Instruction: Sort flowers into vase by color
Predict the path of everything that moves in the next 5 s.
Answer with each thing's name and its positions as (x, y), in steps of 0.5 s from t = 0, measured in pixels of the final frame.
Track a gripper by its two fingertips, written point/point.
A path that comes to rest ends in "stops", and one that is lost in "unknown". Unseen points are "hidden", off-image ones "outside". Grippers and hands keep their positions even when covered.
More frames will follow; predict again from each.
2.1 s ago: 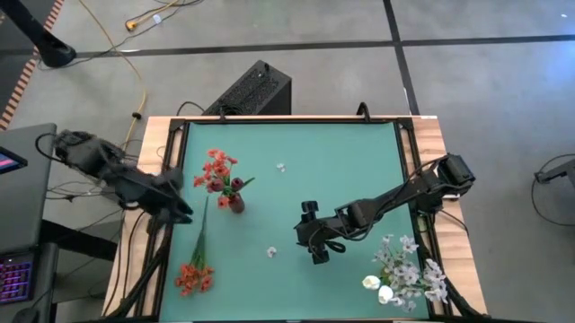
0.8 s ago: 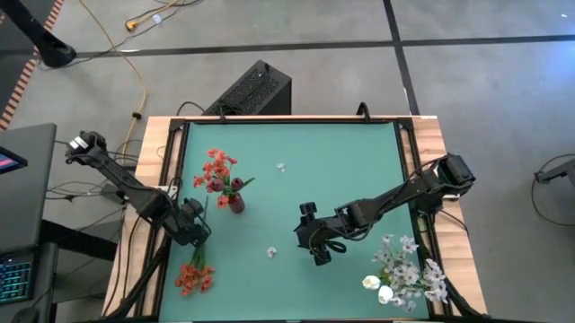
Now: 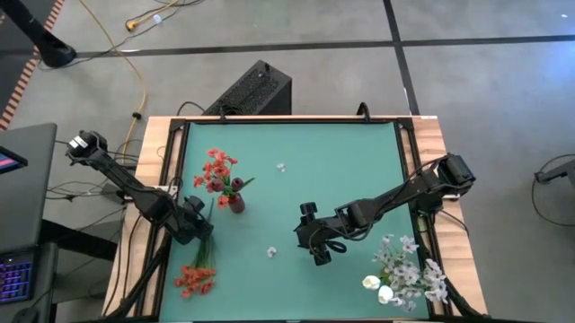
red flower bouquet: (199, 258) (189, 257) (181, 268) (183, 278) (203, 284) (206, 283) (216, 287) (246, 304) (252, 278) (236, 254) (234, 222)
robot's left gripper: (204, 226)/(209, 229) (208, 227)/(209, 227) (194, 228)/(194, 228) (213, 252)/(213, 252) (236, 257)/(236, 257) (239, 257)/(239, 257) (242, 257)/(242, 257) (254, 250)/(253, 258) (258, 236)/(256, 244) (265, 227)/(264, 238) (280, 224)/(279, 246)
robot's right gripper: (298, 246)/(295, 231) (298, 246)/(295, 232) (292, 248)/(287, 234) (277, 258)/(270, 245) (259, 253)/(253, 242) (257, 244)/(253, 235) (259, 245)/(259, 244) (269, 258)/(268, 257) (285, 253)/(284, 252) (275, 235)/(275, 234) (272, 223)/(272, 221)

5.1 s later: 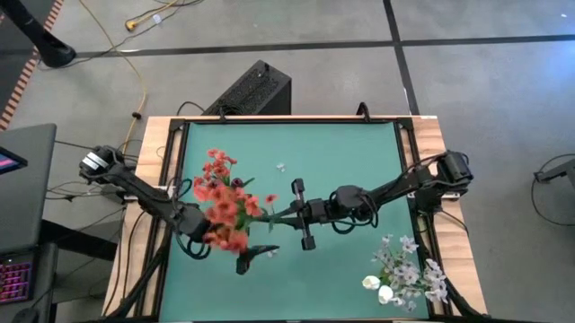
red flower bouquet: (234, 214) (233, 231) (233, 231) (231, 231) (232, 225) (234, 218) (224, 226) (205, 245) (214, 252) (227, 233) (228, 214)
robot's left gripper: (281, 222)/(281, 245) (267, 217)/(268, 239) (267, 211)/(268, 234) (271, 209)/(271, 232) (271, 215)/(271, 224) (271, 219)/(271, 219) (261, 211)/(261, 211) (239, 238)/(239, 238) (214, 253)/(214, 253) (231, 217)/(231, 217) (230, 199)/(230, 199)
robot's right gripper: (272, 223)/(272, 221) (272, 223)/(271, 221) (273, 226)/(272, 224) (272, 224)/(272, 222) (272, 222)/(271, 220) (272, 224)/(271, 220) (277, 236)/(272, 215) (281, 227)/(277, 205) (280, 219)/(277, 197) stops

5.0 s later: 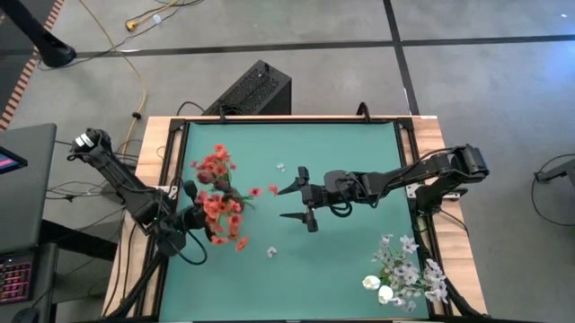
red flower bouquet: (228, 214) (227, 197) (221, 187) (227, 186) (231, 184) (234, 181) stops
robot's left gripper: (230, 199)/(230, 199) (230, 196)/(230, 196) (227, 193)/(227, 193) (231, 194)/(231, 195) (234, 197)/(234, 197) (235, 196)/(238, 203) (234, 203)/(236, 212) (217, 227)/(215, 237) (206, 225)/(201, 234) (195, 199)/(190, 209) (195, 202)/(191, 212)
robot's right gripper: (280, 215)/(278, 194) (280, 215)/(278, 194) (281, 216)/(278, 195) (280, 216)/(278, 195) (281, 216)/(278, 195) (281, 216)/(278, 195) (281, 216)/(278, 196) (301, 213)/(298, 192) (328, 201)/(329, 182) (341, 193)/(342, 175) (347, 192)/(349, 176)

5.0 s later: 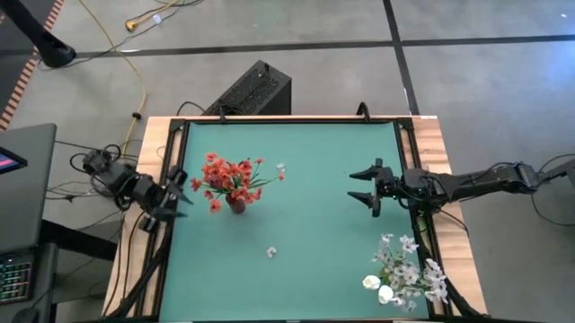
robot's left gripper: (195, 202)/(191, 212) (211, 218)/(206, 227) (211, 233)/(204, 241) (218, 221)/(213, 230) stops
robot's right gripper: (347, 192)/(349, 176) (353, 189)/(354, 176) (358, 186)/(358, 185) stops

